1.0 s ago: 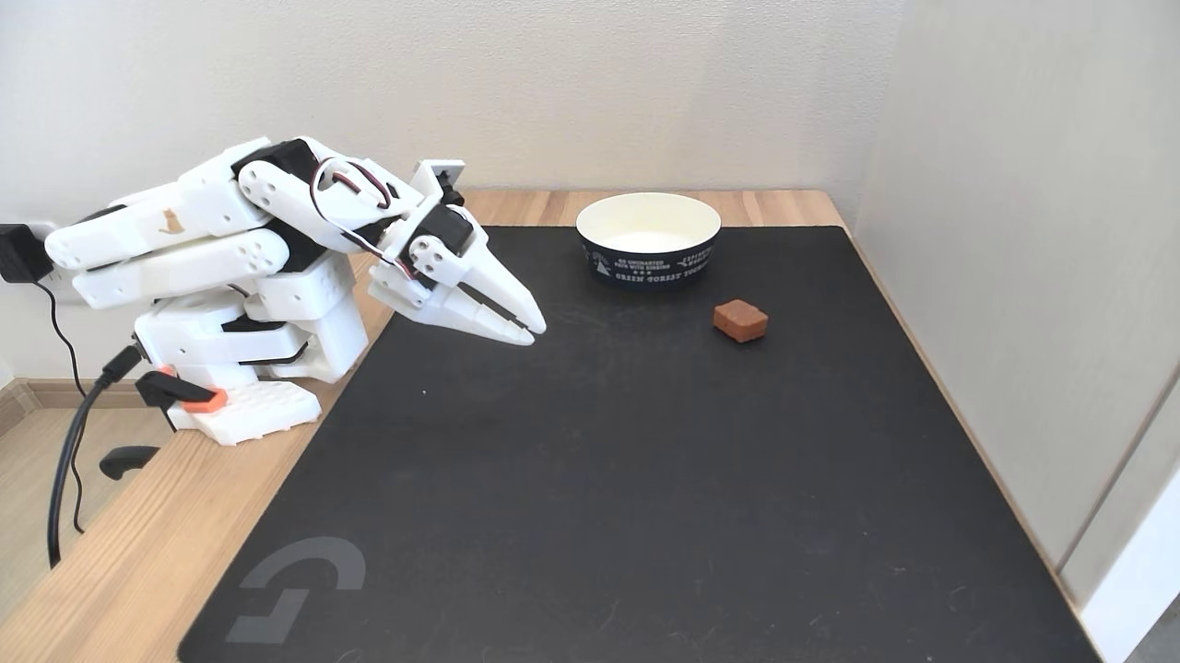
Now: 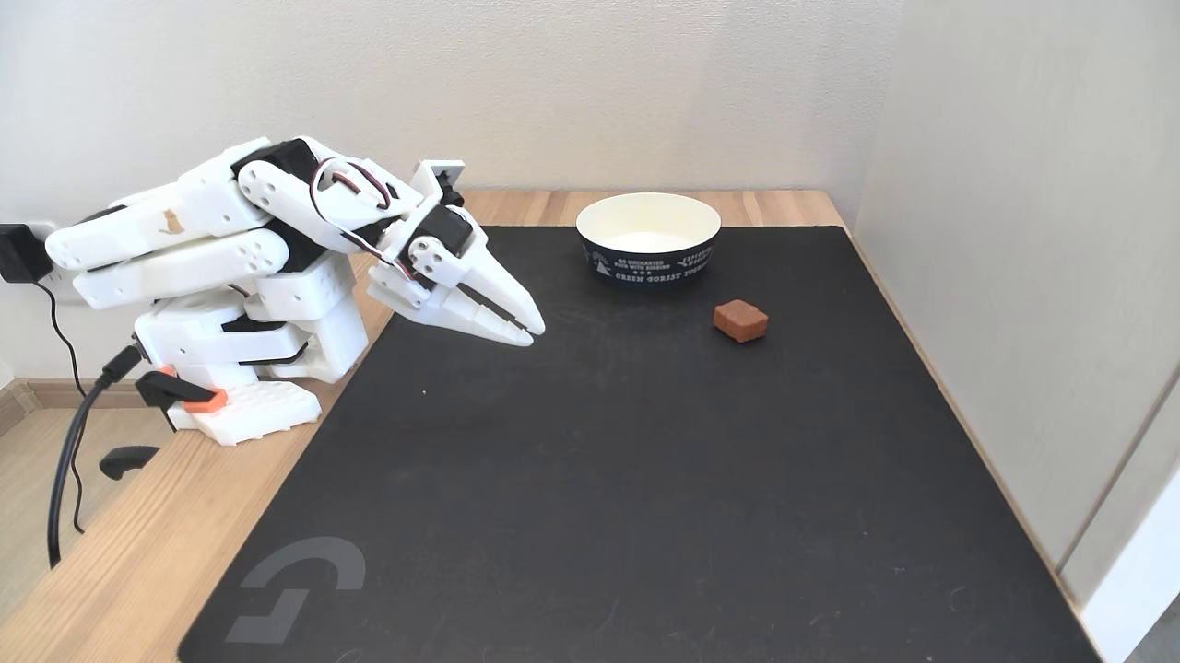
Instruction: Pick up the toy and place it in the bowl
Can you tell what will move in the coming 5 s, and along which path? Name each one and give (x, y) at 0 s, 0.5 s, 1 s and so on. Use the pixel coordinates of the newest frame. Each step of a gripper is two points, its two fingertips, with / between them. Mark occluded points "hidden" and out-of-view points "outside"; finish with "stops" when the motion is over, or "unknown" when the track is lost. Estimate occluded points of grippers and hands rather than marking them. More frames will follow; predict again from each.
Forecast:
gripper: (533, 339)/(533, 339) (533, 339)/(533, 339) (533, 339)/(533, 339) (535, 341)/(575, 294) (531, 331)/(575, 279) (596, 243)/(668, 204) (691, 294)/(767, 277) (703, 327)/(770, 308) (695, 345)/(756, 324) (695, 365)/(755, 345) (696, 366)/(725, 357)

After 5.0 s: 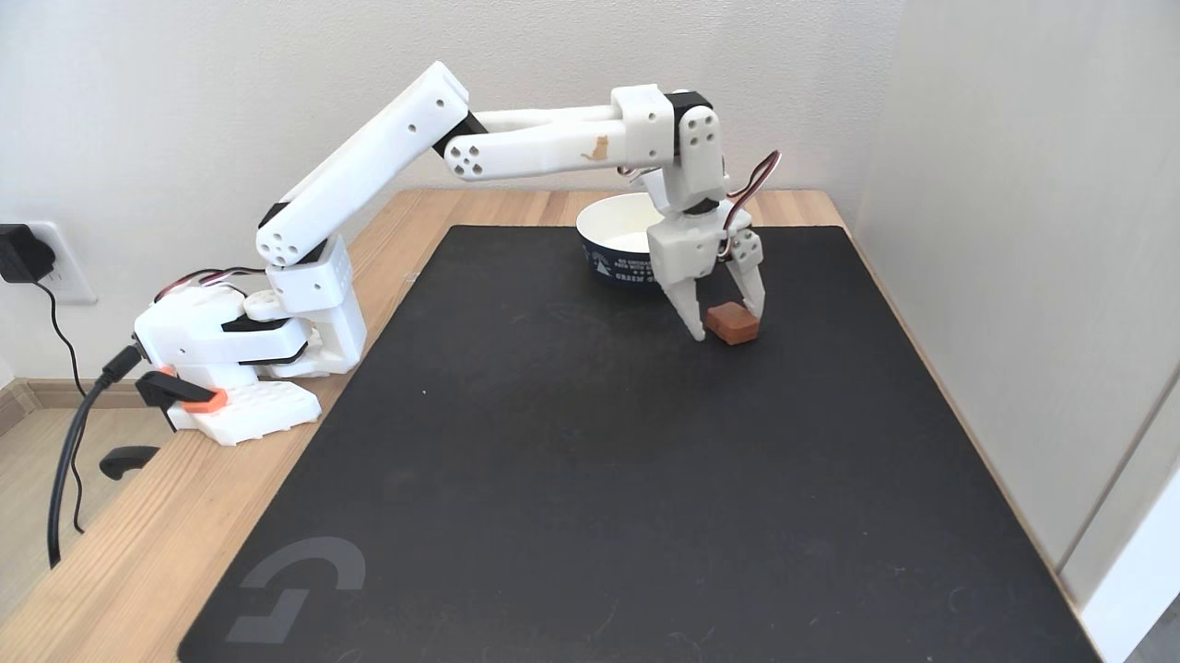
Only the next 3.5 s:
small brown toy block: (732, 322) (728, 323) (733, 285) (724, 156) (667, 173) (649, 247) (647, 243) (639, 243)
gripper: (696, 366)/(725, 357) (696, 365)/(711, 360) (722, 310)/(735, 302) (716, 174)/(726, 163) (659, 196)/(669, 188) (626, 227)/(661, 212) (687, 119)/(698, 111) (621, 175)/(627, 166)

